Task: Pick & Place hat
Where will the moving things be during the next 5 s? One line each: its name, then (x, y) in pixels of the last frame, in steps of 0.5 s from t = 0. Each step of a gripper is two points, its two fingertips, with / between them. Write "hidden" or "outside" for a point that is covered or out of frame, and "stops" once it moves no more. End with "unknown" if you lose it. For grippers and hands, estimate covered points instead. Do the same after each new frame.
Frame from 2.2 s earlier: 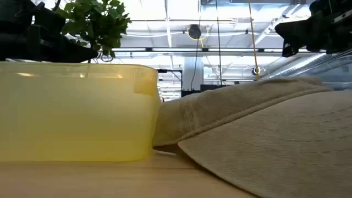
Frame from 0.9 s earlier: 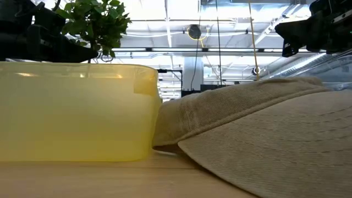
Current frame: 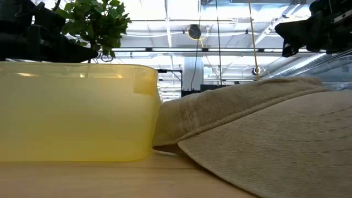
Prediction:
robot's left gripper: (100, 54)/(99, 53) (100, 54)/(99, 53) (100, 54)/(99, 53) (100, 54)/(99, 53) (100, 54)/(99, 53) (100, 54)/(99, 53) (101, 49)/(100, 49) (101, 49)/(99, 48) (100, 48)/(98, 46) (100, 45)/(98, 43) (100, 26)/(99, 25)

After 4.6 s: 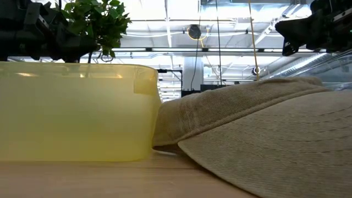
tan visor hat: hidden hidden hidden hidden hidden hidden hidden hidden hidden (217, 38) (241, 17)
robot's left gripper: (100, 45)/(98, 43) (103, 8)/(103, 7) (159, 7)/(159, 7) (202, 47)/(206, 39) (205, 99)/(210, 94) (207, 109)/(212, 106) (215, 116)/(218, 115) (216, 104)/(215, 104) (215, 54)/(215, 53) (224, 18)/(224, 18) outside
robot's right gripper: (277, 31)/(277, 31) (277, 27)/(277, 27) (278, 23)/(278, 23) (278, 23)/(278, 23) (278, 20)/(278, 20) (278, 21)/(278, 21) (278, 21)/(278, 21) (278, 22)/(278, 22) (278, 23)/(278, 23) (277, 27)/(277, 27) (275, 25)/(275, 25)

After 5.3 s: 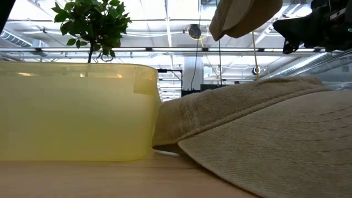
tan visor hat: (245, 14) (261, 6) (308, 29) (327, 59) (319, 96) (313, 101) (312, 102) stops
robot's left gripper: outside outside outside outside (350, 47)/(351, 47) (335, 62)/(336, 62) (334, 44)/outside outside outside (183, 42)/(182, 41) (204, 26)/(204, 26)
robot's right gripper: (275, 25)/(275, 25) (268, 40)/(268, 40) (266, 47)/(266, 47) (266, 55)/(266, 55) (266, 50)/(266, 50) (266, 50)/(266, 50) (266, 50)/(266, 50) (266, 48)/(266, 48) (284, 3)/(284, 3) (295, 5)/(295, 5) (300, 8)/(300, 8)

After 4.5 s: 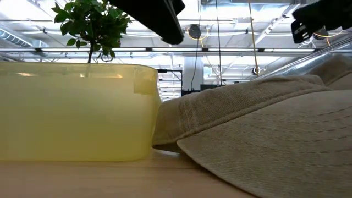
tan visor hat: (266, 133) (266, 133) (266, 133) (266, 133) (265, 134) (268, 100) (272, 66) (279, 46) (285, 22) (291, 3) (307, 11)
robot's left gripper: (183, 42)/(182, 41) (204, 26)/(204, 26) (226, 24)/(227, 17) (267, 61)/(289, 17) (252, 115)/(275, 99) (264, 146)/(272, 142) (282, 39)/(283, 39) outside outside outside outside
robot's right gripper: (295, 5)/(295, 5) (300, 8)/(300, 8) (300, 1)/(300, 1) (299, 2)/(299, 2) (299, 1)/(299, 1) outside (299, 0)/(299, 0) (299, 0)/(299, 0) (299, 1)/(299, 1) outside outside

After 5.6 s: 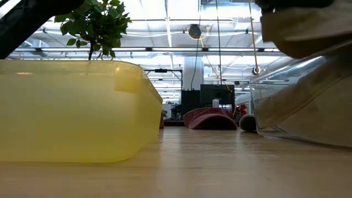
tan visor hat: (311, 103) (311, 107) (311, 108) (311, 108) (311, 112) (311, 114) stops
tan visor hat: (311, 30) (311, 51) (311, 52) (311, 55) (311, 66) (311, 73) (311, 73) (311, 73) (311, 73) (311, 73) (312, 79)
robot's left gripper: outside (338, 23)/(338, 22) outside (331, 13)/(332, 12) (318, 67)/(318, 67) outside outside outside outside (116, 3)/(114, 1) outside
robot's right gripper: outside (291, 3)/(291, 3) (291, 4)/(291, 4) (291, 1)/(291, 1) (291, 3)/(291, 3) (289, 9)/(289, 9) (279, 5)/(279, 5) outside (303, 13)/(303, 13) (333, 27)/(333, 27) (337, 60)/(337, 60)

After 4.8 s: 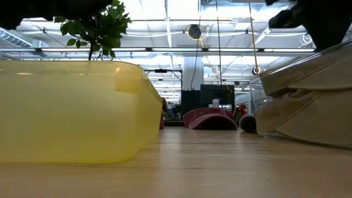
tan visor hat: (311, 114) (311, 119) (317, 119) stops
tan visor hat: (311, 73) (312, 89) (318, 87) stops
clear plastic bin: (308, 96) (308, 96) (315, 99) stops
robot's left gripper: outside outside outside outside outside (110, 22)/(108, 21) (115, 16)/(113, 15) (115, 18)/(113, 17) (116, 14)/(114, 13) (116, 15)/(115, 15) (119, 23)/(118, 23)
robot's right gripper: (331, 48)/(331, 48) (341, 85)/(341, 85) (341, 59)/(341, 59) outside outside (199, 19)/(199, 19) (202, 37)/(202, 37) (200, 34)/(200, 34) (192, 67)/(192, 67) (196, 76)/(196, 76) (210, 93)/(210, 93)

